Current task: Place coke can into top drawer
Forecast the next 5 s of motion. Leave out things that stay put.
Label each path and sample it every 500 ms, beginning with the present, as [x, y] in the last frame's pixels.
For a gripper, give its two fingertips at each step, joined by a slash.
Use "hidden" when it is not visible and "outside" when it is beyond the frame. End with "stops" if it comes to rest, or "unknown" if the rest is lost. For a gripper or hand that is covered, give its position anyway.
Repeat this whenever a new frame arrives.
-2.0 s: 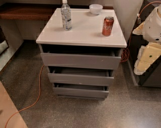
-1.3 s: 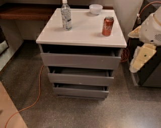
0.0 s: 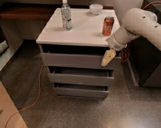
robot gripper: [106, 40]/[103, 65] [106, 41]/[104, 66] [104, 42]/[103, 68] [102, 46]/[103, 72] [100, 50]/[103, 75] [100, 52]/[104, 76] [97, 54]/[103, 77] [96, 54]/[103, 77] [94, 53]/[102, 75] [93, 50]/[100, 73] [93, 50]/[99, 72]

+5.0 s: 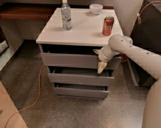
grey drawer: [81, 59] [81, 59] [81, 59] [80, 61] [80, 61] [80, 61] [80, 61] [80, 61] [80, 61] [80, 62] [80, 64]
robot gripper: [93, 50]/[99, 72] [94, 54]/[97, 67] [95, 56]/[96, 64] [95, 58]/[95, 66] [95, 58]/[95, 67] [95, 58]/[95, 67] [95, 58]/[95, 67] [95, 58]/[95, 67] [95, 58]/[95, 67] [96, 59]/[96, 68] [97, 63]/[97, 72]

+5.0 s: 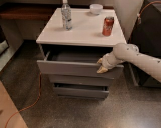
grey drawer: [80, 64] [80, 64] [80, 64] [80, 65] [80, 66] stops
robot gripper: [97, 63]/[97, 72] [99, 63]/[100, 72] [101, 64]/[102, 72] [104, 64]/[105, 73] [106, 63]/[108, 75] [104, 57]/[108, 74] [101, 50]/[107, 73] [101, 56]/[104, 66] [101, 59]/[103, 65] [101, 62]/[102, 65] [101, 65]/[102, 67]

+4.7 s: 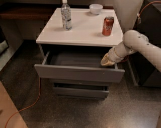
grey drawer: [80, 66] [80, 67] [80, 68] [79, 70] [79, 72] [79, 73] stops
robot gripper: [101, 63]/[102, 64] [101, 67]/[102, 68] [101, 70]/[102, 71] [102, 73]/[102, 75] [103, 77]/[104, 78] [103, 79]/[104, 81] [102, 79]/[103, 81] [101, 78]/[102, 79] [99, 71]/[100, 73] [98, 65]/[100, 69] [98, 62]/[99, 70]

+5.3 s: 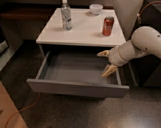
robot gripper: [97, 55]/[103, 76] [106, 45]/[105, 74] [113, 40]/[106, 65] [116, 34]/[105, 56] [119, 28]/[105, 46] [121, 24]/[105, 39] [120, 22]/[105, 35] [118, 20]/[104, 32] [113, 20]/[102, 31] [108, 20]/[101, 29] [105, 22]/[100, 28]

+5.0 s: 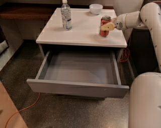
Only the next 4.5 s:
red coke can: [105, 26] [103, 29] [99, 33] [95, 39] [93, 46] [93, 50] [93, 55] [92, 56] [92, 58] [90, 60]
robot gripper: [105, 22]/[100, 28] [102, 25]/[98, 32] [98, 29]/[94, 37] [94, 34]/[90, 43] [92, 41]/[89, 50] [91, 45]/[89, 55] [91, 49]/[89, 59] [90, 51]/[88, 61] [90, 53]/[88, 63] [88, 54]/[86, 64]

